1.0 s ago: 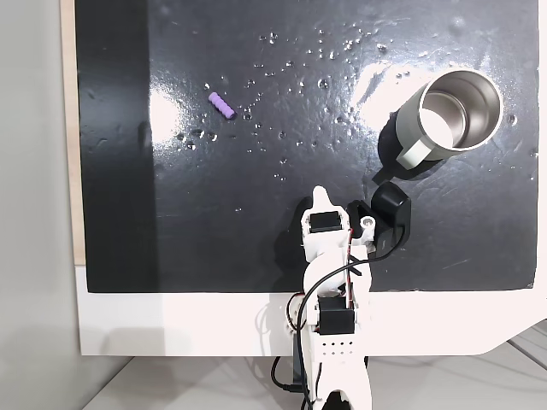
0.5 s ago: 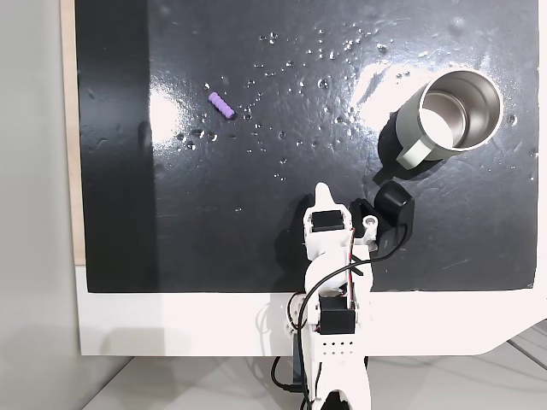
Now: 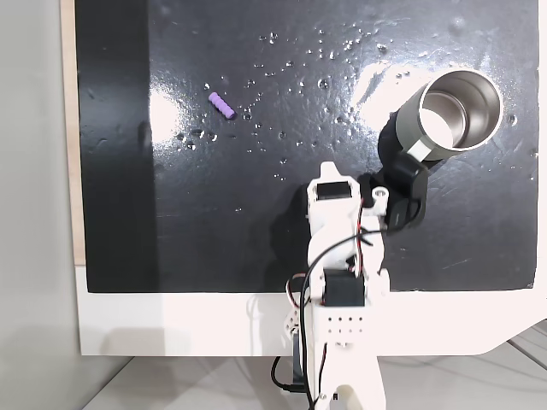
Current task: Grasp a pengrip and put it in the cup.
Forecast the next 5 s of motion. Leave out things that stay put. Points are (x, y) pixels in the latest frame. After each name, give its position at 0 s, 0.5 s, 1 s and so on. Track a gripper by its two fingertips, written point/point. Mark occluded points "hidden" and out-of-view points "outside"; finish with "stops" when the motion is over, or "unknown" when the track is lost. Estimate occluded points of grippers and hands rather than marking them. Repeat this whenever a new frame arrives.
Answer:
gripper: (332, 163)/(332, 163) (310, 120)/(310, 120) (279, 86)/(279, 86) (271, 69)/(271, 69) (256, 77)/(256, 77) (238, 89)/(238, 89) (232, 93)/(217, 101) (234, 95)/(207, 115) (235, 96)/(211, 113) (239, 107)/(238, 107) (291, 93)/(290, 93)

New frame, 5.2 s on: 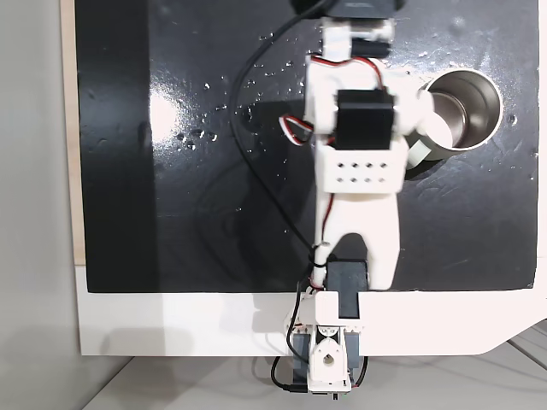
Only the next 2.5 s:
gripper: (348, 79)/(347, 79) (492, 85)/(491, 85) (515, 66)/(514, 65) (497, 101)/(496, 100) (473, 115)/(472, 115) (462, 120)/(434, 104)

